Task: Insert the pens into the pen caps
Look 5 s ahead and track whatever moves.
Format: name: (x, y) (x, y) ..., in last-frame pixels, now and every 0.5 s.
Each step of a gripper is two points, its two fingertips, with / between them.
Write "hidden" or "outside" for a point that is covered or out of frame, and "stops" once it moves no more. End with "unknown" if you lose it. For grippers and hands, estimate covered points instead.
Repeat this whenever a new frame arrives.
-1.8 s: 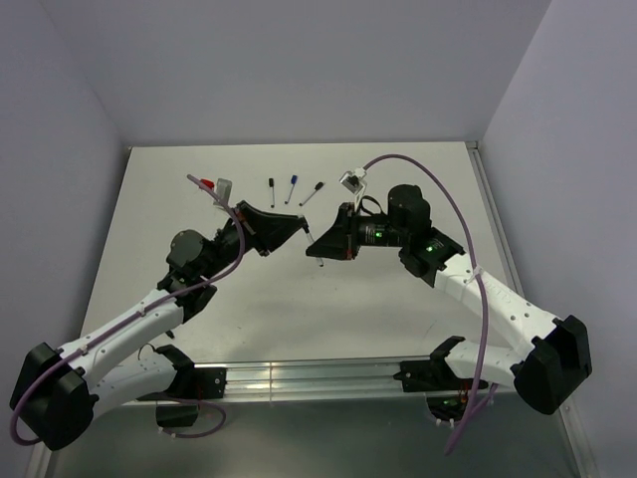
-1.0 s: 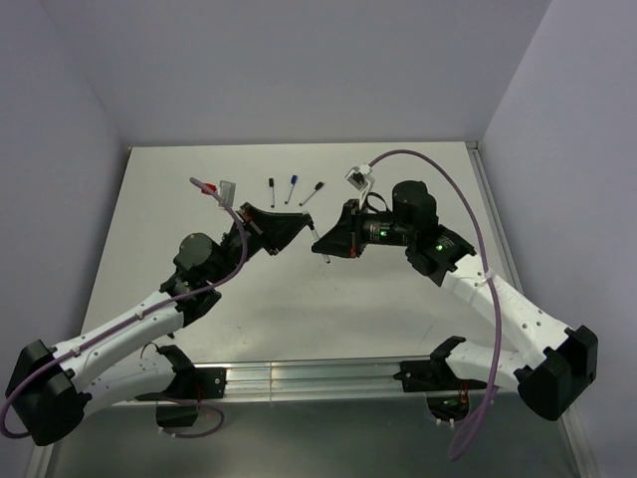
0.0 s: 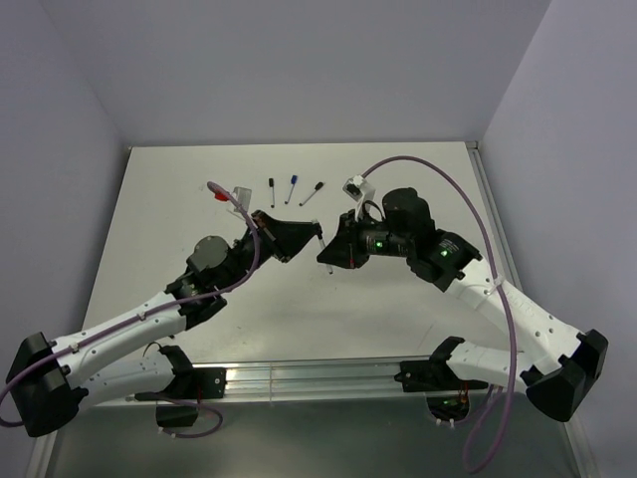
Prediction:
white pen with black cap: (322, 247) (324, 241) (323, 235) (314, 243) (310, 239) (307, 222) (296, 233) (292, 237) stops
robot's left gripper: (319, 228)/(320, 228) (313, 228)/(313, 228) (308, 227)/(309, 228) (311, 224)/(311, 225) (310, 231)/(310, 231) (295, 249)/(304, 255) (258, 203)/(273, 211) (277, 203)/(288, 213) (268, 197)/(276, 214) (281, 201)/(288, 215) (290, 207)/(293, 217)
robot's right gripper: (319, 254)/(320, 253) (320, 248)/(321, 248) (324, 236)/(323, 236) (305, 248)/(305, 247) (304, 255)/(304, 254) (298, 229)/(299, 228) (288, 241)/(288, 240) (283, 250)/(283, 249) stops

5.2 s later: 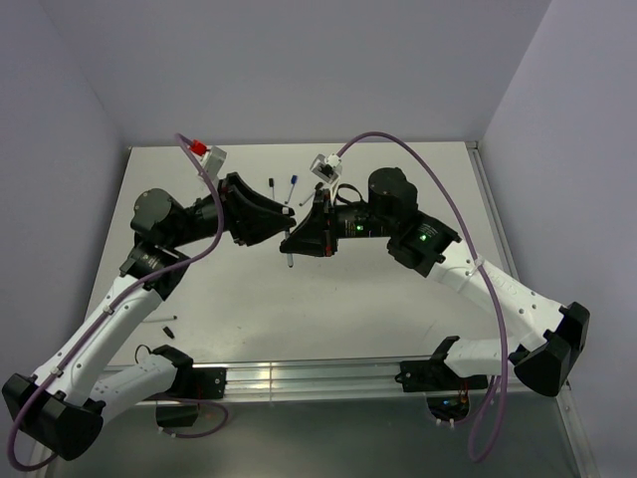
white pen with black cap: (288, 238) (288, 237) (287, 225) (284, 224) (285, 232) (287, 231) (288, 227) (289, 227) (291, 229) (295, 227) (289, 205)
robot's left gripper: (292, 210)/(294, 219) (293, 215)/(293, 217) (290, 202)/(291, 203) (287, 197)/(287, 198) (285, 213)/(286, 214) (289, 210)/(290, 212) (290, 206)/(290, 208) (290, 207)/(290, 209) (294, 211)/(294, 213) (298, 212)/(299, 214) (302, 191)/(303, 192)
robot's right gripper: (280, 247)/(280, 246) (280, 246)/(280, 245) (279, 245)/(284, 237) (290, 252)/(306, 232) (292, 245)/(302, 231) (287, 249)/(295, 236) (287, 247)/(288, 244) (288, 248)/(289, 246) (292, 251)/(293, 249) (297, 252)/(297, 251) (300, 234)/(302, 232)

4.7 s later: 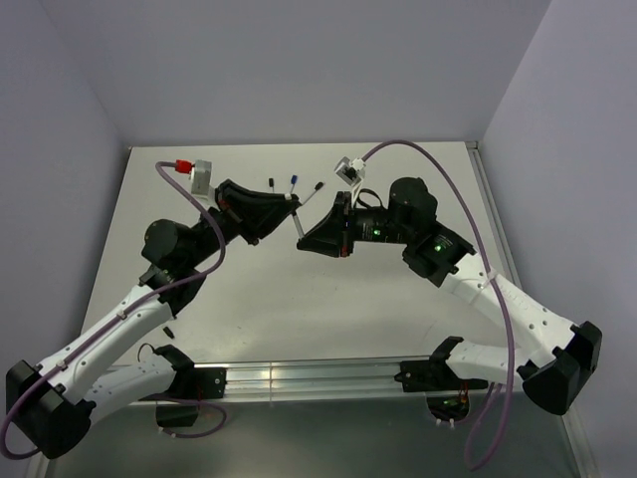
white pen with black cap: (296, 219) (284, 191) (272, 164) (258, 174) (256, 188) (258, 194) stops
robot's left gripper: (298, 200)/(298, 201) (303, 192)/(304, 193) (269, 144)/(271, 143) (246, 167)/(248, 166) (252, 177)/(254, 176) (247, 186)/(259, 183) (233, 168)/(246, 163) (164, 201)/(177, 188) (141, 263)/(148, 244) (150, 298)/(154, 274) (149, 316)/(150, 293)
robot's right gripper: (297, 242)/(298, 240) (302, 234)/(307, 230) (318, 225)/(334, 215) (340, 223)/(363, 218) (343, 222)/(366, 217) (343, 223)/(366, 217) (344, 223)/(366, 218) (340, 248)/(362, 242) (339, 249)/(360, 244) (334, 256)/(355, 252) (334, 264)/(355, 260)

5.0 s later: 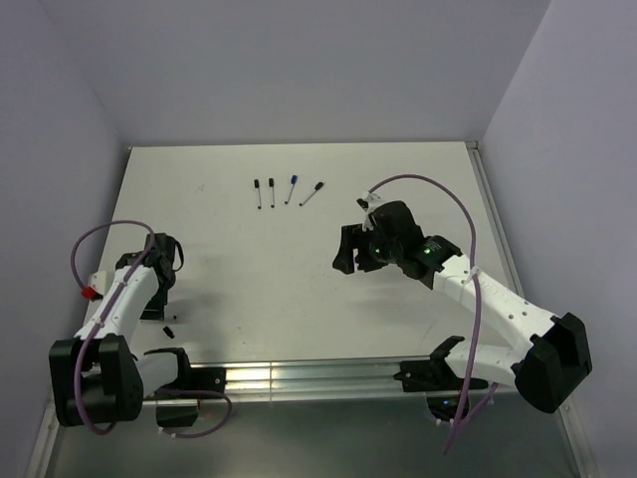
uncapped white pen: (159, 320) (159, 320) (159, 320) (159, 320) (159, 319) (156, 308) (161, 270) (197, 225) (257, 219) (288, 230) (300, 234)
robot's left gripper: (149, 318)/(150, 295) (143, 324)/(142, 301) (148, 327)/(147, 305) (147, 327)/(147, 311) (146, 324)/(146, 318) (147, 318)/(147, 318) (134, 267)/(134, 267) (187, 215)/(187, 215) (251, 205)/(251, 205) (286, 215)/(286, 215) (307, 221)/(307, 221)
robot's right gripper: (334, 265)/(355, 261) (331, 269)/(352, 264) (331, 269)/(352, 264) (331, 269)/(351, 264) (331, 270)/(351, 265) (332, 267)/(352, 261) (338, 257)/(351, 253) (342, 244)/(345, 243) (328, 241)/(332, 240) (317, 242)/(325, 239) (311, 244)/(320, 240)

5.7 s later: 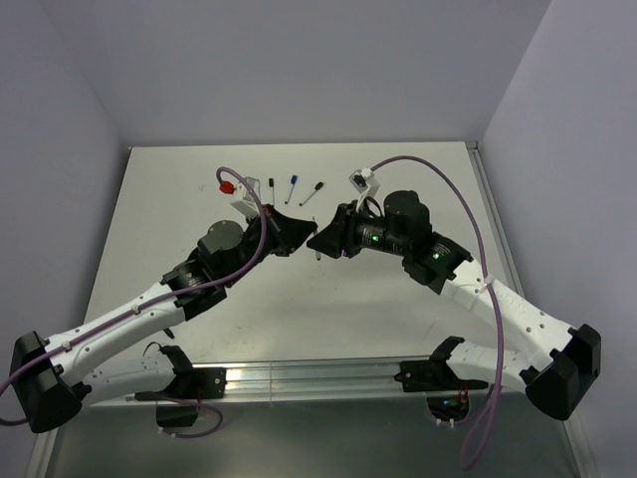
uncapped white pen: (317, 238) (318, 236) (318, 234) (322, 243) (327, 256) (332, 260) (335, 259) stops
robot's left gripper: (314, 222)/(314, 222) (315, 216)/(315, 216) (316, 217)/(316, 217) (275, 228)/(287, 223) (205, 266)/(213, 249) (179, 287)/(189, 270) (163, 304)/(173, 288) (167, 324)/(178, 304) (161, 335)/(172, 312) stops
robot's right gripper: (307, 243)/(315, 240) (304, 243)/(311, 240) (307, 243)/(308, 242) (313, 250)/(314, 250) (318, 267)/(319, 267) (322, 269)/(323, 269) (324, 268)/(325, 268) stops

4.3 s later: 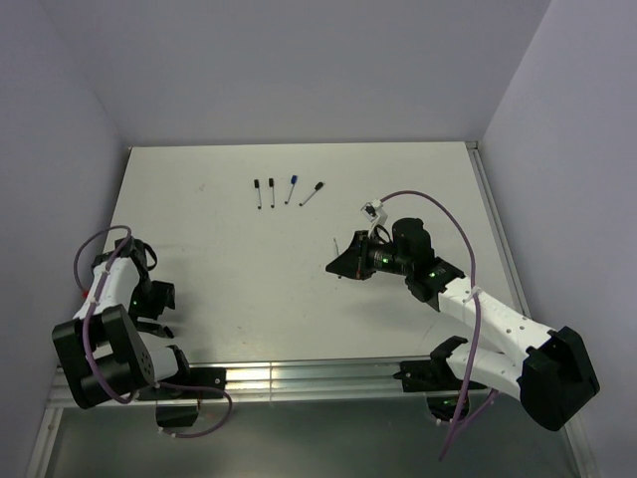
black pen cap: (168, 332) (168, 332) (171, 324) (172, 321) (172, 321) (171, 322) (169, 291) (241, 268) (260, 282) stops
robot's left gripper: (161, 336)/(171, 310) (165, 335)/(174, 310) (169, 330)/(177, 307) (168, 328)/(173, 312) (165, 328)/(169, 313) (168, 327)/(171, 319) (167, 301)/(167, 301) (239, 266)/(239, 266) (262, 279)/(262, 279) (260, 281)/(272, 274) (255, 281)/(279, 267)

